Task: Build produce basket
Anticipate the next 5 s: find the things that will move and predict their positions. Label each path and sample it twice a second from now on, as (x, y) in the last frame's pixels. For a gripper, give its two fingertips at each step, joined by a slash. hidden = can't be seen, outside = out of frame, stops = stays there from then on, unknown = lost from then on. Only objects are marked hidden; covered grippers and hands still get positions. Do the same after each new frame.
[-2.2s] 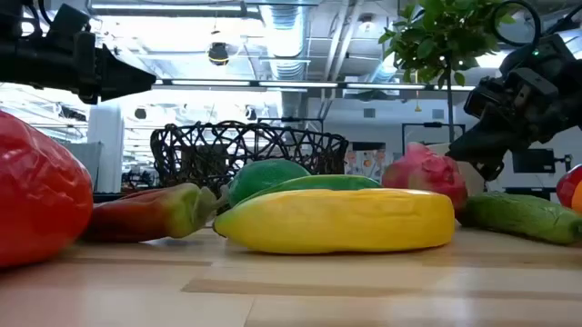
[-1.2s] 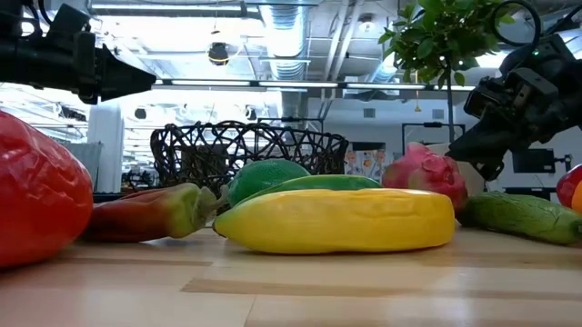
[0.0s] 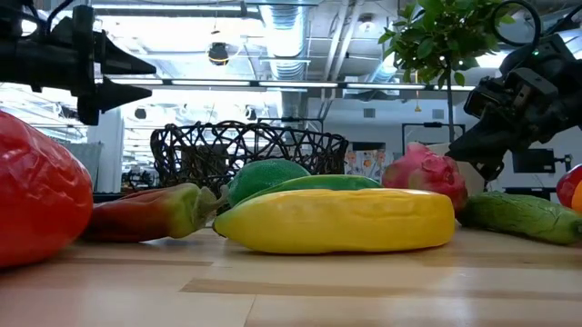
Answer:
pink dragon fruit: (425, 183) (425, 183) (425, 183) (425, 183) (425, 183) (425, 183) (445, 182) (447, 128) (387, 83) (316, 90) (300, 152)
green cucumber: (526, 217) (526, 217) (526, 217) (526, 217) (526, 217) (526, 217) (535, 217) (541, 216) stops
robot's left gripper: (154, 95)/(157, 73) (151, 100)/(157, 74) (152, 101)/(156, 74) (152, 82)/(154, 53) (152, 87)/(155, 59) (152, 89)/(155, 61) (151, 100)/(156, 72) (150, 103)/(156, 76) stops
robot's right gripper: (449, 150)/(445, 159) (452, 145)/(452, 158) (436, 139)/(437, 152) (397, 13)/(398, 46) (403, 91)/(431, 112) (402, 179)/(438, 187) (422, 200)/(423, 200) (406, 147)/(406, 147) (348, 33)/(348, 33) (280, 83)/(280, 83) (265, 136)/(266, 137)

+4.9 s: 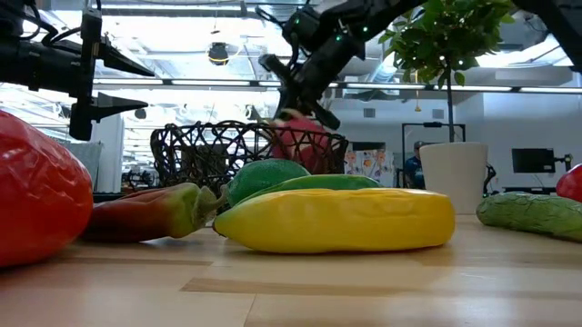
pink dragon fruit: (298, 148) (306, 169) (302, 176) stops
dark wire basket: (249, 169) (264, 169) stops
robot's right gripper: (268, 130)/(268, 130) (264, 158)/(266, 160) (266, 142)/(279, 151) (313, 49)/(329, 77) (479, 4)/(497, 27) outside outside outside (552, 160)/outside (547, 172)/outside (534, 194)/outside

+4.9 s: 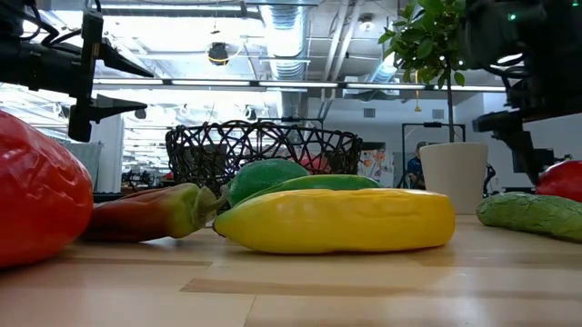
red apple: (572, 192) (573, 192) (533, 182) (389, 98) (286, 90) (275, 134) (289, 157) (290, 166) (285, 171) stops
green cucumber: (540, 216) (540, 216) (517, 215) (509, 214) stops
robot's left gripper: (149, 105)/(155, 78) (149, 105)/(155, 78) (149, 105)/(155, 78) (149, 105)/(155, 78) (148, 106)/(155, 79) (148, 106)/(155, 80) (149, 108)/(156, 82) (149, 108)/(156, 82) (149, 109)/(156, 81) (151, 109)/(158, 76) (155, 104)/(158, 66)
robot's right gripper: (530, 189)/outside (538, 198)/outside (511, 180)/(574, 177) (364, 79)/(398, 99) (269, 67)/(293, 94) (260, 123)/(285, 142) (277, 151)/(302, 162) (280, 153)/(308, 164) (282, 145)/(311, 159) (291, 74)/(315, 100) outside/(355, 49)

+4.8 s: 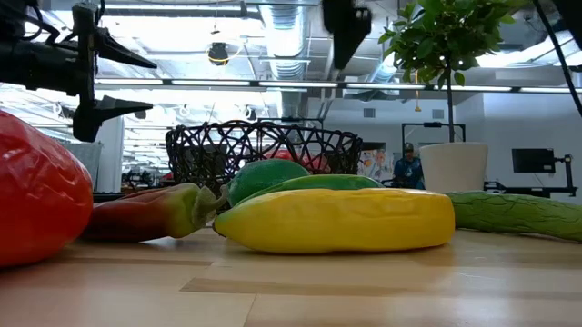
yellow banana: (336, 221) (336, 221) (336, 221) (336, 221) (336, 222) (366, 222) (390, 202) (371, 90) (286, 21) (232, 82) (229, 121)
robot's right gripper: (331, 32)/(341, 70) (419, 2)/(392, 52) (522, 32)/(485, 94) (419, 189)/(390, 196) (450, 205)/(404, 204) (470, 221)/(414, 213) (471, 243)/(432, 233) (421, 54)/(398, 83) outside/(268, 9) (213, 66)/(224, 84) (212, 102)/(227, 120)

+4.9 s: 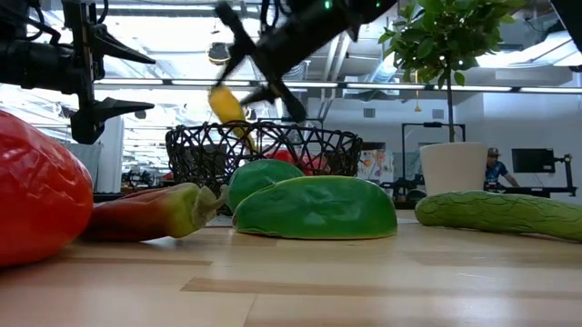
yellow banana: (231, 115) (223, 142) (215, 168) stops
green cucumber: (508, 214) (508, 214) (508, 214) (508, 214) (508, 214) (508, 214) (506, 214) (440, 134) (342, 115) (239, 116) (246, 163)
robot's right gripper: (209, 95)/(224, 112) (211, 111)/(234, 135) (216, 32)/(237, 70) (368, 55)/(361, 98) (426, 168)/(416, 174) (468, 174)/(485, 175) (495, 225)/(510, 219) (447, 161)/(453, 166) (272, 44)/(284, 59) (229, 116)/(245, 126) (228, 134)/(253, 148)

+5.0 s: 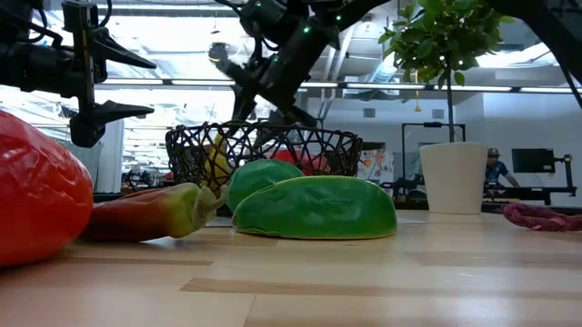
green papaya slice: (316, 209) (316, 209) (316, 209) (316, 209) (314, 209) (321, 208) (324, 208) (330, 162) (309, 62) (248, 48) (233, 123)
robot's right gripper: (228, 134)/(253, 148) outside/(304, 35) (377, 1)/(363, 46) (343, 171)/(324, 184) (328, 182)/(316, 191) (341, 187)/(325, 194) (347, 237)/(333, 227) (364, 199)/(352, 198) outside/(292, 5) (231, 24)/(244, 46) (218, 100)/(234, 117)

